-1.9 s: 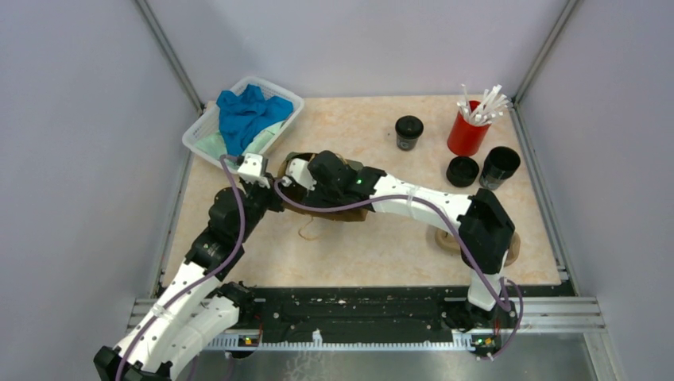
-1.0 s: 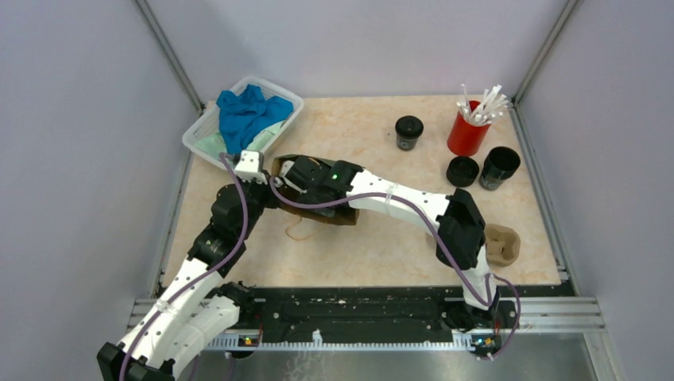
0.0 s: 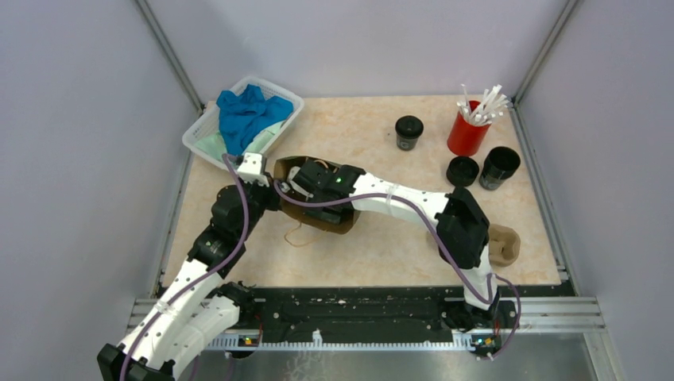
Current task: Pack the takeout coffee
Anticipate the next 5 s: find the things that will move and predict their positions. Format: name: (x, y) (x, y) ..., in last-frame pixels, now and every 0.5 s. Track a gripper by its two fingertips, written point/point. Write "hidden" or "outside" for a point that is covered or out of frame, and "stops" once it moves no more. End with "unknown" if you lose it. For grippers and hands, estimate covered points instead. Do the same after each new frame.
green and brown paper bag: (317, 194) (318, 192) (320, 193) (316, 189) (313, 185) (311, 181) (312, 175) (312, 174) (313, 181) stops
robot's left gripper: (284, 179)/(284, 179) (286, 175)/(286, 175) (287, 176)/(287, 176) (277, 172)/(277, 172) (274, 166)/(274, 166) (275, 165)/(275, 165) (274, 170)/(274, 170) (279, 177)/(279, 177) (279, 177)/(279, 177) (279, 175)/(279, 175) (273, 175)/(273, 175)
robot's right gripper: (335, 211)/(345, 181) (332, 213)/(343, 183) (336, 208)/(344, 184) (330, 203)/(338, 183) (326, 201)/(334, 183) (320, 199)/(336, 173) (310, 186)/(328, 164) (312, 180)/(320, 167) (308, 182)/(313, 171) (297, 190)/(302, 178) (308, 172)/(317, 161)

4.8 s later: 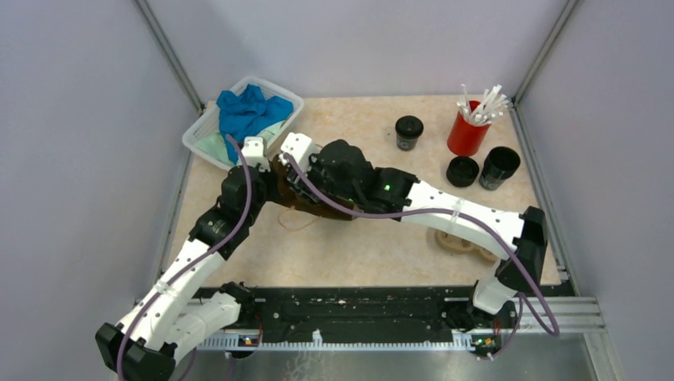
green and brown paper bag: (313, 186) (309, 182) (305, 179) (305, 179) (306, 179) (307, 175) (307, 171) stops
black lidded coffee cup: hidden hidden (399, 160) (359, 204) (312, 238) (291, 238) (284, 236) (284, 244) (287, 254) (292, 259) (298, 261)
robot's left gripper: (276, 174)/(276, 174) (267, 175)/(267, 175) (257, 176)/(257, 176) (256, 173)/(256, 173) (261, 172)/(261, 172) (259, 171)/(281, 169) (243, 185)/(276, 176) (254, 239)/(278, 218) (259, 247)/(279, 229) (273, 247)/(289, 233) (280, 254)/(294, 241)
robot's right gripper: (297, 181)/(304, 169) (343, 144)/(355, 136) (397, 144)/(410, 144) (385, 200)/(399, 199) (381, 201)/(406, 197) (384, 212)/(411, 208) (384, 210)/(411, 206) (368, 234)/(388, 238) (331, 241)/(345, 247) (306, 249)/(318, 256) (306, 252)/(317, 259)

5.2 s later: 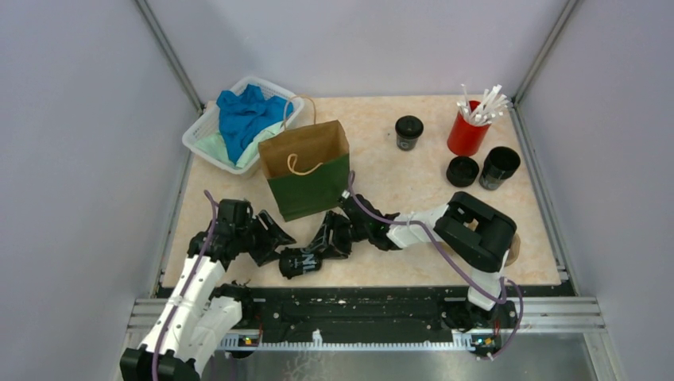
black lidded coffee cup: (300, 262) (301, 267) (302, 272) (302, 276) (302, 277) hidden hidden (298, 240) stops
robot's left gripper: (282, 254)/(295, 241) (297, 244)/(308, 229) (297, 233)/(316, 218) (277, 256)/(299, 241) (254, 275)/(280, 256) (268, 266)/(293, 249) (291, 244)/(313, 230) (289, 232)/(311, 222) (291, 234)/(313, 223) (293, 237)/(313, 224) (297, 236)/(317, 223)
robot's right gripper: (307, 250)/(318, 257) (309, 247)/(323, 255) (326, 239)/(347, 243) (323, 286)/(334, 260) (302, 300)/(306, 267) (301, 295)/(304, 269) (310, 262)/(318, 240) (301, 252)/(310, 230) (297, 250)/(306, 229) (291, 251)/(303, 228) (294, 249)/(311, 226)

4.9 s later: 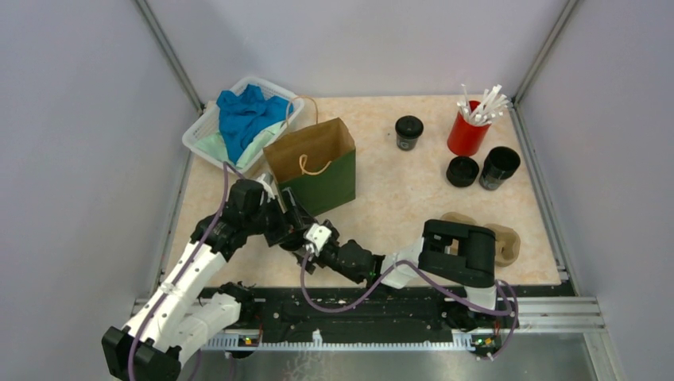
black lidded coffee cup: (294, 238) (297, 240) (296, 237) (296, 237) (296, 237) (298, 234) (302, 226) (306, 223) (309, 222) stops
robot's left gripper: (296, 235)/(317, 222) (294, 237)/(316, 226) (278, 253)/(297, 237) (279, 245)/(292, 231) (277, 248)/(288, 235) (278, 249)/(289, 237) (289, 240)/(296, 228) (295, 236)/(300, 223) (292, 242)/(304, 223) (299, 234)/(311, 220) (297, 237)/(303, 228)
robot's right gripper: (293, 250)/(309, 227) (308, 254)/(327, 229) (317, 249)/(332, 240) (309, 231)/(319, 238) (302, 233)/(311, 240) (302, 232)/(310, 238) (307, 223)/(316, 229) (313, 219)/(322, 226) (319, 217)/(329, 223) stops

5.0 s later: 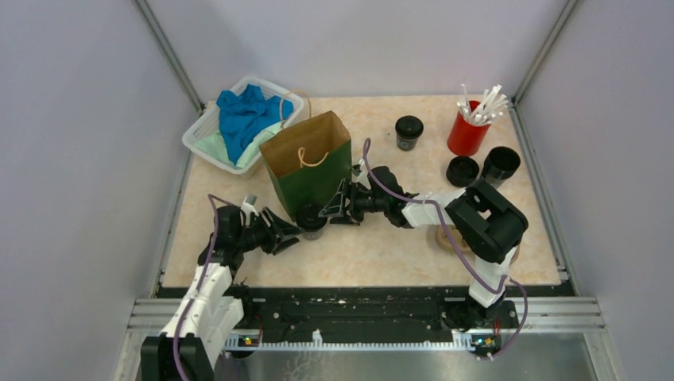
robot's left gripper: (298, 238)/(303, 229) (299, 238)/(305, 228) (301, 239)/(306, 228) (299, 239)/(304, 228) (289, 238)/(301, 222) (272, 217)/(291, 204) (245, 204)/(273, 195) (244, 206)/(273, 198) (242, 206)/(272, 199) (247, 200)/(275, 193) (247, 199)/(275, 193)
robot's right gripper: (320, 214)/(330, 220) (320, 216)/(330, 222) (319, 215)/(329, 221) (318, 213)/(327, 219) (319, 212)/(331, 218) (323, 209)/(345, 209) (296, 213)/(319, 199) (295, 217)/(317, 200) (300, 222)/(324, 202) (306, 231)/(328, 210) (299, 233)/(318, 212)

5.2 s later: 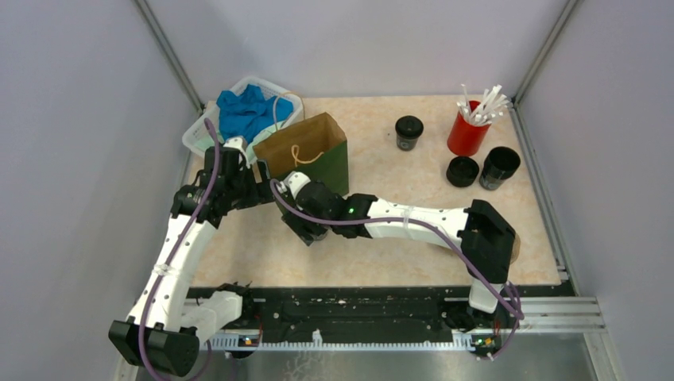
green and brown paper bag: (303, 164) (303, 165) (303, 165) (302, 163) (301, 161) (300, 162) (301, 165) (303, 165) (305, 165) (311, 168) (315, 185)
black lidded coffee cup: (315, 224) (315, 224) (315, 224) (315, 224) (315, 224) (325, 229) (341, 237) (359, 221) (373, 186) (378, 167) hidden
robot's left gripper: (247, 199)/(275, 193) (247, 199)/(275, 193) (246, 199)/(275, 193) (246, 199)/(275, 193) (244, 198)/(274, 192) (243, 198)/(273, 192) (243, 204)/(273, 195) (255, 167)/(276, 152) (256, 164)/(269, 158) (277, 153)/(277, 153) (280, 177)/(280, 177)
robot's right gripper: (300, 231)/(320, 209) (303, 227)/(324, 206) (304, 227)/(323, 209) (302, 226)/(322, 207) (302, 227)/(320, 209) (305, 228)/(322, 211) (327, 239)/(344, 221) (368, 228)/(387, 210) (373, 185)/(394, 162) (370, 168)/(386, 140) (336, 189)/(343, 158)

